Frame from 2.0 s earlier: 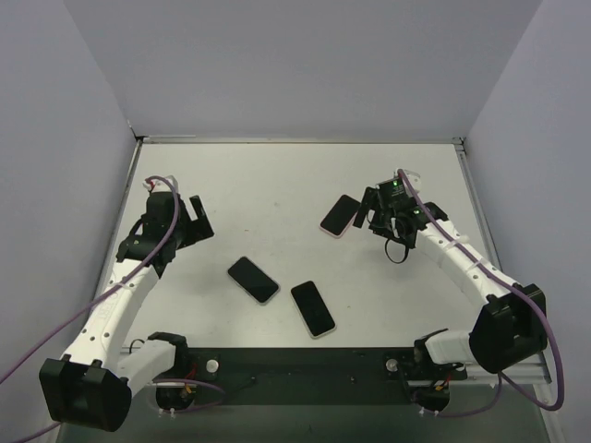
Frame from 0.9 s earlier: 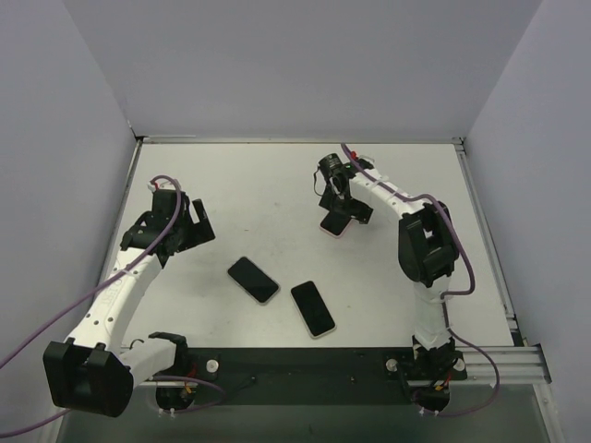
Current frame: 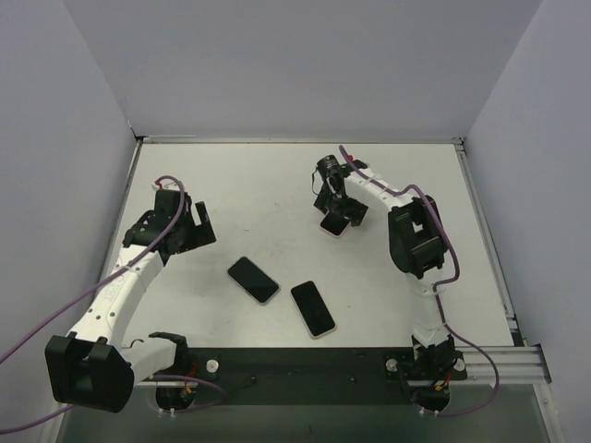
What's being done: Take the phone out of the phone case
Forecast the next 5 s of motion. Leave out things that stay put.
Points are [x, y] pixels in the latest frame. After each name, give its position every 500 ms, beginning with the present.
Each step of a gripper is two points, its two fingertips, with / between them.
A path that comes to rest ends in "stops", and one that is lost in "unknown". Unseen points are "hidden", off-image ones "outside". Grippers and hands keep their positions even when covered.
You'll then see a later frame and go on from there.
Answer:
phone in pink case: [340, 215] [340, 215] [339, 222] [320, 242] [304, 251] [310, 244] [312, 239] [308, 234] [305, 232] [304, 234] [300, 229]
robot's left gripper: [178, 247]/[210, 237] [185, 248]/[217, 239] [218, 246]/[245, 235] [263, 226]/[278, 209] [294, 237]/[303, 224] [296, 238]/[303, 229] [300, 231]/[300, 230] [295, 224]/[296, 222] [291, 220]/[292, 218] [290, 229]/[299, 216] [296, 226]/[297, 224]
robot's right gripper: [326, 212]/[352, 223] [327, 213]/[351, 224] [328, 220]/[349, 228] [307, 245]/[328, 248] [293, 256]/[314, 255] [297, 251]/[319, 249] [299, 248]/[321, 245] [294, 243]/[320, 241] [296, 246]/[315, 244] stops

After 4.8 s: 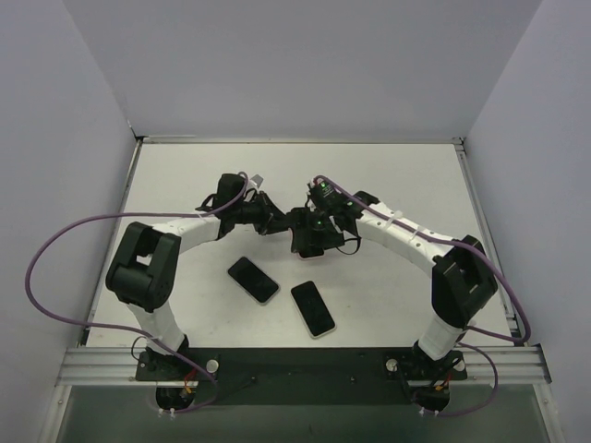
phone in pink case: [306, 234] [290, 219] [276, 193] [276, 193] [275, 192] [272, 180] [270, 176] [270, 185] [269, 190] [265, 189] [264, 188]
robot's left gripper: [296, 226]/[296, 225] [280, 211]/[281, 209] [264, 185]/[264, 183] [264, 185]/[264, 183] [264, 184]/[264, 182] [260, 176]/[259, 173] [277, 175]/[277, 168] [276, 181]/[275, 170] [272, 177]/[272, 175] [268, 176]/[268, 173] [268, 175]/[267, 172]
robot's right gripper: [295, 250]/[317, 248] [310, 228]/[335, 230] [306, 218]/[316, 228] [299, 200]/[301, 207] [293, 206]/[293, 207] [292, 193]/[291, 195] [279, 190]/[279, 191] [285, 201]/[285, 202] [288, 201]/[288, 203] [294, 197]/[293, 204] [286, 200]/[286, 204]

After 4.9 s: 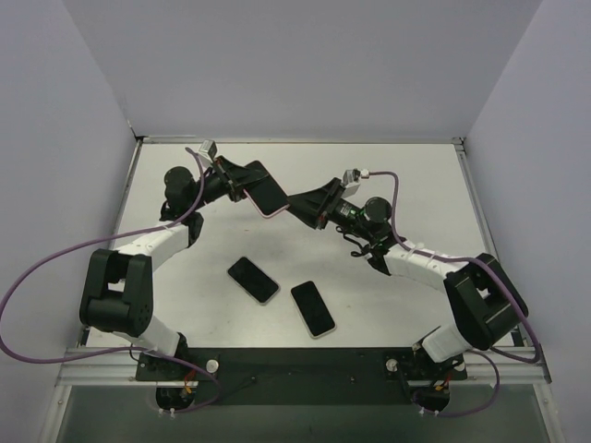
phone in pink case: [264, 189] [261, 181] [257, 158] [256, 148] [260, 154] [264, 164] [267, 171] [265, 171] [262, 168] [257, 147] [254, 133]
robot's left gripper: [268, 175]/[267, 172] [264, 168]/[263, 165] [258, 135]/[256, 133] [258, 127]/[256, 125] [263, 133]/[260, 131] [270, 151]/[268, 148] [270, 155]/[269, 152] [271, 157]/[270, 155] [266, 154]/[265, 151] [256, 122]/[254, 120] [253, 114]/[250, 112]
robot's right gripper: [287, 199]/[286, 204] [283, 191]/[283, 193] [283, 158]/[281, 160] [279, 159]/[279, 159] [301, 181]/[297, 192] [300, 177]/[297, 185] [296, 179]/[292, 185] [289, 185]/[287, 189] [284, 178]/[283, 180] [282, 145]/[280, 148] [282, 136]/[279, 139]

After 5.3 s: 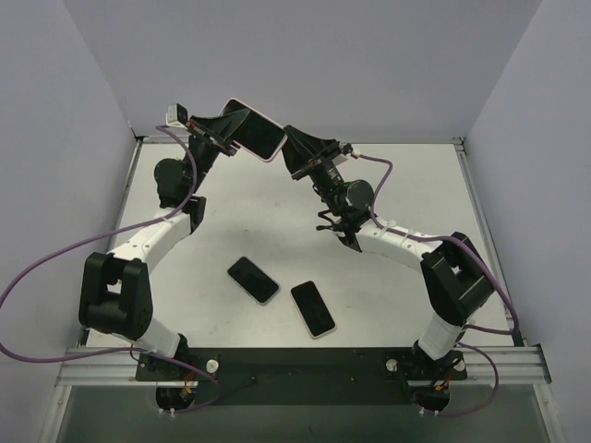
phone in pink case: [253, 130] [254, 124] [257, 127] [260, 140] [265, 149] [268, 151] [268, 152] [265, 148] [257, 138] stops
robot's left gripper: [251, 110]/[249, 108] [254, 103]/[251, 101] [262, 98]/[257, 96] [258, 112]/[253, 111] [270, 130]/[266, 127] [273, 131]/[269, 128] [273, 131]/[270, 129] [271, 128]/[268, 126] [262, 121]/[259, 118] [251, 112]/[247, 109] [254, 114]/[250, 111]
robot's right gripper: [282, 131]/[279, 133] [286, 125]/[282, 127] [260, 157]/[260, 157] [310, 170]/[306, 180] [320, 161]/[318, 163] [298, 169]/[295, 171] [297, 167]/[294, 168] [293, 164]/[293, 164] [287, 150]/[285, 151] [281, 138]/[279, 139] [285, 148]/[284, 149]

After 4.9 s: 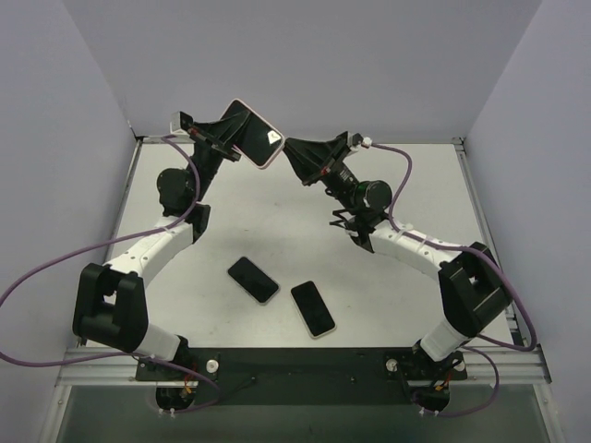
phone in pink case: [252, 134] [263, 155] [276, 174] [280, 182] [281, 184] [281, 183] [280, 181] [279, 179] [283, 179] [289, 179] [294, 179]
robot's left gripper: [253, 113]/[249, 110] [267, 130]/[263, 128] [292, 169]/[291, 166] [294, 169]/[293, 166] [293, 167]/[292, 164] [293, 166]/[292, 163] [293, 165]/[292, 162] [293, 163]/[291, 160] [301, 165]/[299, 162] [307, 162]/[304, 159] [309, 160]/[307, 157]
robot's right gripper: [283, 143]/[282, 144] [309, 194]/[306, 208] [322, 184]/[329, 182] [304, 203]/[305, 202] [301, 200]/[297, 200] [290, 219]/[288, 218] [291, 214]/[289, 214] [289, 213]/[288, 213] [295, 217]/[293, 217] [298, 218]/[296, 217] [302, 217]/[300, 215]

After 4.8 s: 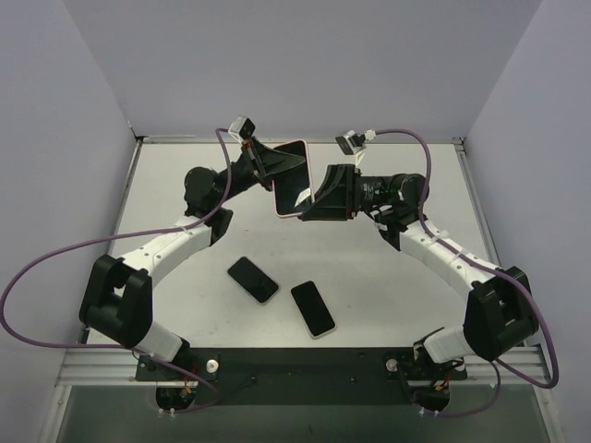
phone in pink case: [293, 179] [295, 180] [297, 181] [291, 174] [281, 166] [277, 168] [274, 173] stops
robot's left gripper: [308, 161]/[306, 158] [310, 160]/[308, 158] [313, 163]/[311, 160] [313, 160]/[311, 157] [297, 148]/[294, 145] [286, 149]/[283, 146] [288, 157]/[286, 153] stops
robot's right gripper: [300, 217]/[298, 216] [304, 217]/[302, 215] [308, 221]/[305, 218] [314, 215]/[312, 214] [327, 219]/[323, 218] [324, 209]/[345, 202] [320, 204]/[337, 205] [300, 194]/[303, 195] [294, 198]/[295, 198] [289, 199]/[290, 199] [285, 198]/[285, 198]

